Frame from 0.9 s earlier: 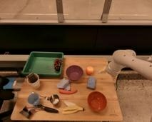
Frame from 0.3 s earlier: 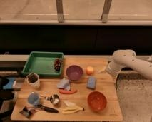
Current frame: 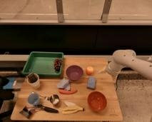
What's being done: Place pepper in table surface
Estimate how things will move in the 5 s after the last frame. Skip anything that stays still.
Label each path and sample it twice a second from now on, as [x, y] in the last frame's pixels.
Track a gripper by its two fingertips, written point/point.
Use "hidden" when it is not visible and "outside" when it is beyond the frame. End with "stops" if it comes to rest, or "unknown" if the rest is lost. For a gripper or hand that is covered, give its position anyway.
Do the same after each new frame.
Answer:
robot's right gripper: [101, 73]/[115, 81] [101, 73]/[115, 81] [99, 74]/[114, 81] [86, 73]/[101, 77] [72, 81]/[87, 78] [69, 85]/[83, 79] [66, 86]/[79, 79] [61, 90]/[74, 82] [61, 91]/[74, 83] [62, 93]/[74, 84] [63, 95]/[75, 86]

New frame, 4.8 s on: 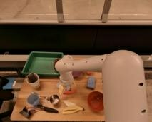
red chili pepper: [68, 92] [68, 92] [67, 92] [68, 91] [69, 91] [71, 89] [75, 85] [78, 81] [81, 82] [81, 86] [80, 89]
crumpled light blue cloth: [64, 84] [64, 84] [64, 84] [65, 83] [65, 82] stops
robot's right gripper: [63, 94]/[75, 85] [63, 96]/[75, 88] [65, 95]/[72, 90] [68, 93]/[69, 92] [68, 92]/[70, 91] [70, 87]/[71, 87] [74, 78]/[75, 77] [77, 76]/[78, 75] [81, 79]/[82, 79] [81, 83]/[82, 83] [77, 87]/[84, 85]

